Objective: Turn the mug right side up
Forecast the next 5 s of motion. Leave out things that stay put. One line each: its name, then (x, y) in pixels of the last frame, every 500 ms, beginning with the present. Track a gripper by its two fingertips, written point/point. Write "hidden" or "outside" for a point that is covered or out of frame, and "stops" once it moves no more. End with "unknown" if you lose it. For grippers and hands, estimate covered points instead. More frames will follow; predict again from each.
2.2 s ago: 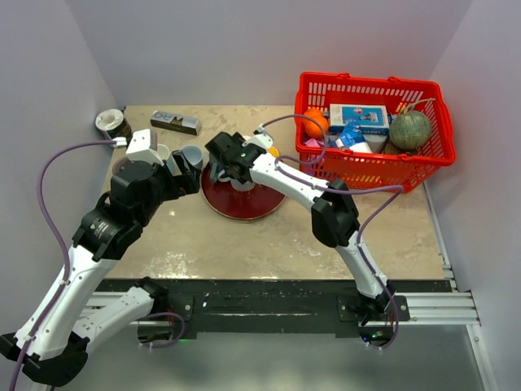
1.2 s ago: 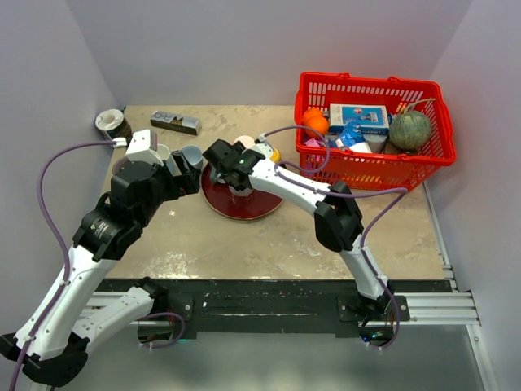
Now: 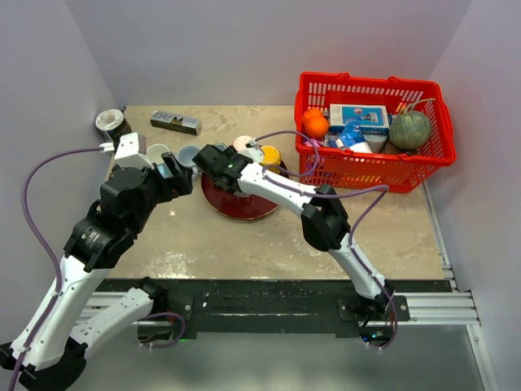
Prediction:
light blue and white mug: (243, 183) hidden hidden hidden (252, 183) (252, 184) (255, 186) (266, 193) hidden (234, 165) (234, 155)
robot's left gripper: (158, 175)/(190, 169) (157, 175)/(189, 169) (157, 177)/(189, 170) (157, 177)/(188, 170) (156, 177)/(188, 170) (153, 180)/(184, 173) (152, 180)/(184, 173) (154, 182)/(186, 175) (160, 181)/(191, 175) (166, 176)/(196, 171) (199, 168)/(224, 180)
robot's right gripper: (218, 165)/(228, 177) (234, 178)/(244, 189) (242, 178)/(252, 190) (238, 174)/(247, 185) (230, 171)/(240, 183) (234, 178)/(240, 185) (237, 179)/(237, 179) (251, 192)/(252, 193) (246, 196)/(247, 196) (224, 176)/(224, 176) (222, 159)/(222, 160)

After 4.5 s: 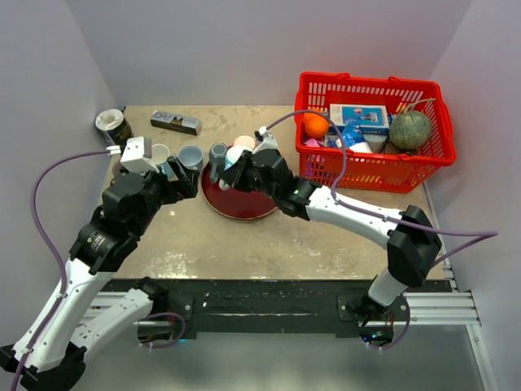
light blue and white mug: (234, 165) (234, 154) (230, 167) (231, 168) (232, 169) (234, 171) (238, 182) (225, 178) (200, 186) stops
robot's left gripper: (167, 175)/(197, 171) (200, 169)/(225, 181) (210, 171)/(228, 182) (217, 176)/(228, 183) (222, 182)/(228, 185) (225, 179)/(228, 180) (228, 187)/(232, 188) (197, 174)/(200, 172) (189, 193)/(189, 189) stops
robot's right gripper: (223, 175)/(224, 175) (221, 160)/(222, 160) (218, 170)/(218, 171) (217, 171)/(218, 171) (218, 172)/(218, 172) (219, 171)/(219, 172) (218, 168)/(233, 176) (239, 170)/(259, 172) (247, 176)/(269, 176) (226, 196)/(242, 189) (203, 191)/(213, 184)

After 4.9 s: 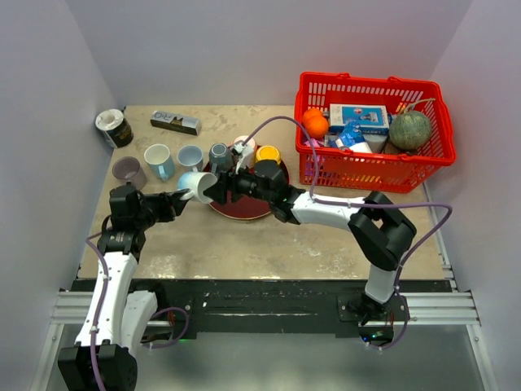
light blue and white mug: (198, 186) (197, 187) (197, 187) (198, 187) (204, 194) (211, 203) (225, 206) (240, 201) (237, 200) (229, 199) (207, 190)
robot's left gripper: (189, 195)/(187, 190) (188, 195)/(187, 191) (189, 195)/(187, 191) (190, 196)/(189, 192) (185, 208)/(191, 185) (187, 191)/(208, 195) (203, 189)/(220, 202) (226, 201)/(237, 214) (226, 198)/(235, 209) (226, 203)/(229, 205) (197, 197)/(201, 198)
robot's right gripper: (205, 192)/(215, 185) (202, 190)/(214, 182) (209, 189)/(223, 182) (209, 185)/(209, 185) (215, 196)/(216, 195) (218, 198)/(219, 197) (240, 203)/(241, 202) (249, 200)/(250, 200) (251, 197)/(252, 197) (249, 194)/(257, 192) (244, 170)/(269, 167)

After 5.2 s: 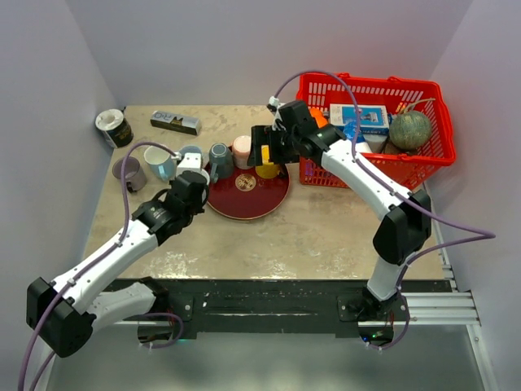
light blue and white mug: (195, 185) hidden (129, 210) hidden hidden (122, 214) hidden hidden hidden hidden hidden
robot's left gripper: (190, 196)/(194, 197) (162, 207)/(166, 205) (138, 216)/(141, 213) (125, 228)/(135, 215) (120, 228)/(139, 204) (122, 209)/(145, 188) (139, 204)/(164, 188) (146, 199)/(173, 186) stops
robot's right gripper: (248, 164)/(273, 162) (251, 173)/(276, 170) (251, 177)/(275, 174) (252, 180)/(276, 177) (251, 178)/(275, 177) (219, 175)/(245, 172) (212, 171)/(237, 173) (218, 173)/(235, 176) (215, 173)/(238, 176) (212, 168)/(235, 172) (212, 167)/(235, 172)

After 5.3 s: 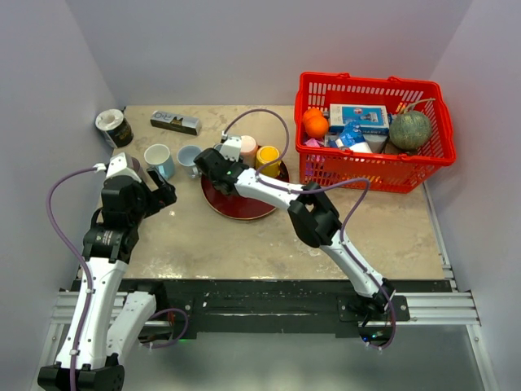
dark grey-blue mug: (222, 160) (224, 160) hidden hidden hidden (221, 142) (197, 123) (185, 120) (184, 130) (182, 134) (179, 137)
robot's left gripper: (145, 199)/(172, 187) (145, 200)/(172, 188) (145, 201)/(173, 189) (145, 201)/(172, 189) (148, 200)/(175, 189) (176, 187)/(199, 183) (196, 168)/(210, 174) (198, 159)/(203, 165) (195, 156)/(196, 158) (193, 159)/(193, 159) (191, 159)/(191, 158)
robot's right gripper: (217, 170)/(232, 173) (223, 172)/(228, 172) (223, 171)/(236, 171) (224, 170)/(228, 169) (225, 173)/(228, 172) (228, 157)/(231, 156) (204, 138)/(206, 138) (195, 138)/(196, 138) (193, 148)/(194, 148) (186, 155)/(187, 154) (187, 158)/(195, 157)

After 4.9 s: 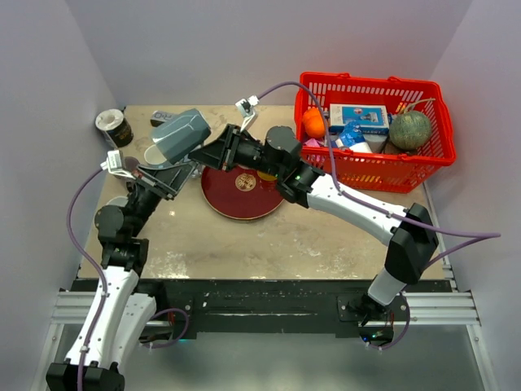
dark grey-blue mug: (181, 137) (167, 157) (156, 197) hidden hidden (151, 196) stops
robot's left gripper: (193, 161)/(193, 160) (175, 178)/(178, 176) (158, 216)/(161, 214) (157, 217)/(160, 215) (154, 215)/(158, 214) (144, 201)/(162, 194) (145, 183)/(168, 174) (148, 183)/(172, 174) (148, 182)/(172, 174) (149, 185)/(173, 177) (151, 186)/(175, 178)
robot's right gripper: (188, 157)/(191, 156) (200, 164)/(222, 166) (221, 170)/(244, 173) (225, 172)/(248, 176) (226, 174)/(252, 178) (236, 179)/(263, 179) (255, 179)/(278, 166) (267, 182)/(287, 165) (263, 185)/(279, 172) (268, 179)/(274, 175) (272, 177)/(274, 176)

